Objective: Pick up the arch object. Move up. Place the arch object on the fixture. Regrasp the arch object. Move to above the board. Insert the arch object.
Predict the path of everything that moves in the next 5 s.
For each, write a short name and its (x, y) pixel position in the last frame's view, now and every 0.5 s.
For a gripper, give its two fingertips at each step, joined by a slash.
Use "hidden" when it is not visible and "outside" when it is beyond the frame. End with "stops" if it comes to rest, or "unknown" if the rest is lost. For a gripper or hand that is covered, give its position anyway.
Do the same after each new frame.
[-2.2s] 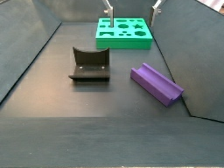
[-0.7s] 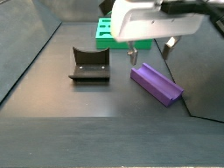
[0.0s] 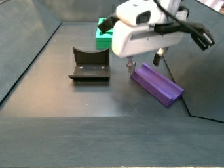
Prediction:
purple arch block: (157, 84) (157, 84) (156, 85) (155, 84) (154, 82) (157, 75) (160, 63) (166, 46) (165, 34) (150, 34) (132, 35)
gripper: (132, 72)/(154, 66) (134, 80)/(152, 72) (139, 77)/(147, 74) (138, 76)/(146, 73) (137, 76)/(146, 73) (139, 67)/(148, 64) (140, 57)/(149, 54) (143, 40)/(153, 38) (145, 25)/(156, 23) (130, 26)/(144, 25) (116, 26)/(130, 26)

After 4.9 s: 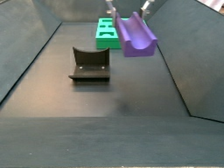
purple arch block: (135, 35) (119, 35) (104, 24) (94, 24) (93, 24) (93, 32) (92, 47) (91, 52) stops
gripper: (119, 26)/(133, 26) (106, 26)/(120, 26) (95, 14)/(108, 14) (86, 12)/(98, 12) (86, 10)/(99, 9) (87, 16)/(99, 16) (87, 35)/(98, 35) (87, 39)/(98, 39) (80, 36)/(104, 37) (76, 15)/(103, 17) outside

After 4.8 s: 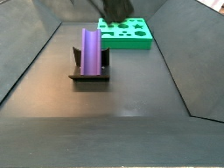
purple arch block: (91, 52) (91, 52) (91, 52) (91, 52) (91, 52) (91, 52) (91, 52) (91, 52) (91, 52) (91, 52) (87, 42)
gripper: (73, 2)/(102, 3) outside outside outside outside outside outside outside (76, 21)/(103, 19) (78, 39)/(103, 38) (83, 39)/(95, 38)

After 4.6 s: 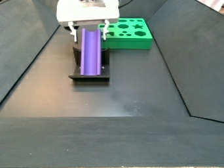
purple arch block: (91, 52) (85, 39) (80, 27) (82, 16) (84, 5) (102, 0) hidden hidden hidden hidden hidden
gripper: (79, 42)/(103, 41) (81, 35)/(93, 34) (74, 16)/(88, 15) outside outside outside outside outside stops

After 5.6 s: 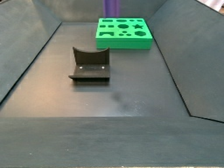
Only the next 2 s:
purple arch block: (112, 1) (109, 6) (107, 11) (107, 16) (106, 21)
gripper: outside outside outside (102, 4)/(112, 4) (102, 11)/(111, 11)

